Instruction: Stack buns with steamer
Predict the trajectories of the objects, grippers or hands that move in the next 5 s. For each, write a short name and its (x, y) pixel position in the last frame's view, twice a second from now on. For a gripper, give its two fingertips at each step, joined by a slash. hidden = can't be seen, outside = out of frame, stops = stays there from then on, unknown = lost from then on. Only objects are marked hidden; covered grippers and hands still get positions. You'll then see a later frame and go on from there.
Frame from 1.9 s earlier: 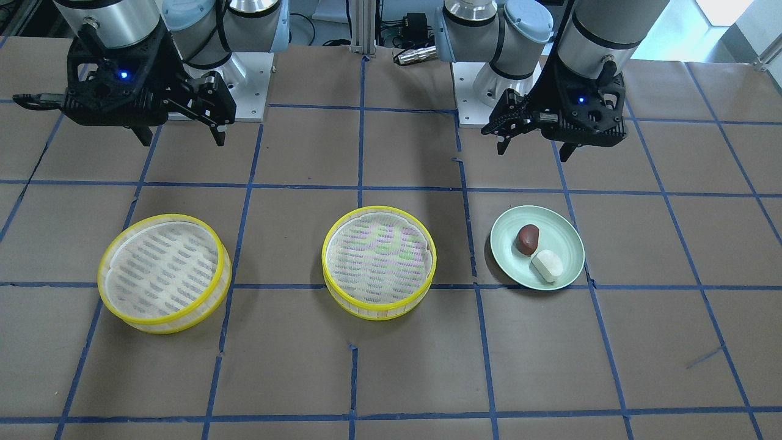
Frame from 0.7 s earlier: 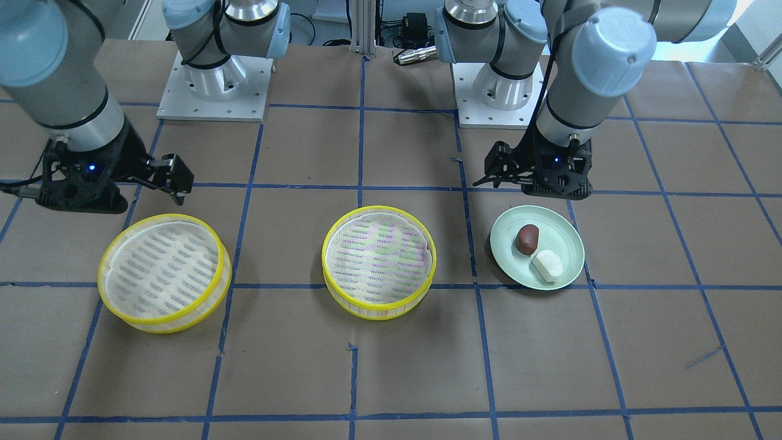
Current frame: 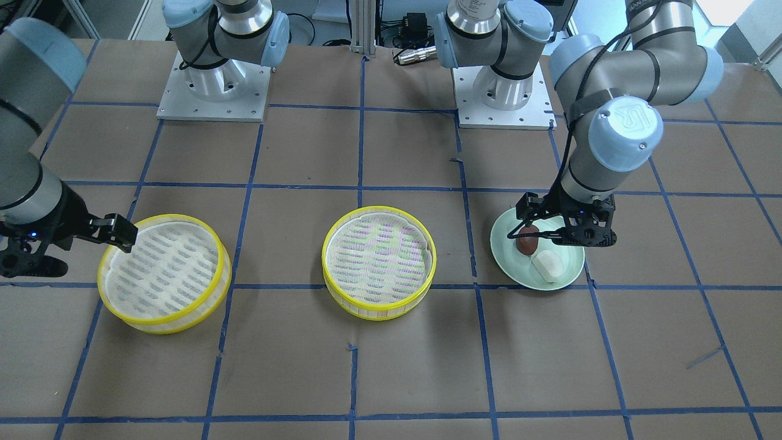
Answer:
yellow-rimmed steamer tray: (165, 273) (165, 273) (165, 273) (164, 273) (151, 246) (182, 246) (215, 248) (242, 249) (259, 248) (320, 245) (365, 243)
white bun: (547, 265) (549, 267) (552, 269) (554, 271) (557, 274) hidden hidden hidden (396, 260) hidden hidden
robot's left gripper: (590, 242)/(544, 240) (585, 267)/(543, 264) (580, 268)/(539, 265) (573, 268)/(541, 266) (560, 270)/(556, 269) (562, 263)/(557, 263) (460, 252)/(457, 252) (396, 258)/(386, 259) (419, 260)/(375, 263) (517, 253)/(471, 251) (552, 229)/(513, 225)
robot's right gripper: (116, 263)/(66, 262) (126, 267)/(88, 267) (116, 268)/(111, 268) (97, 253)/(93, 253) (91, 239)/(86, 239) (123, 240)/(119, 240) (178, 239)/(174, 239) (182, 239)/(177, 239) (197, 236)/(192, 236) (261, 228)/(257, 228) (309, 229)/(305, 229)

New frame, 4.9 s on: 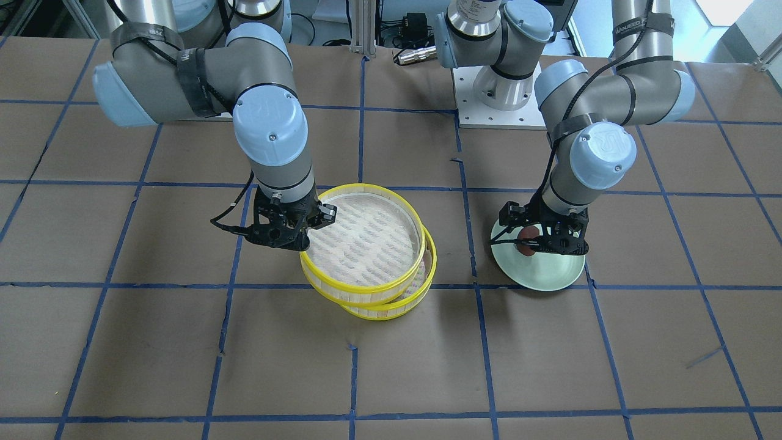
yellow-rimmed steamer tray: (363, 243) (370, 243) (376, 242) (379, 243) stops
brown bun: (527, 238) (533, 247) (539, 255) (532, 254) (523, 251) (516, 251) (495, 249) (447, 246) (398, 242) stops
robot's left gripper: (549, 233)/(507, 229) (545, 226)/(512, 222) (540, 242)/(531, 241) (554, 248)/(547, 247) (530, 239)/(524, 239) (516, 238)/(511, 238) (486, 238)/(481, 238) (431, 229)/(426, 229) (398, 228)/(379, 230) (420, 232)/(371, 231) (526, 226)/(469, 220)
robot's right gripper: (303, 229)/(299, 228) (314, 230)/(310, 230) (321, 229)/(317, 228) (322, 232)/(318, 231) (323, 234)/(319, 234) (327, 235)/(323, 234) (330, 236)/(310, 233) (272, 209)/(218, 201) (228, 154)/(169, 147) (224, 147)/(164, 141) (227, 144)/(166, 139)

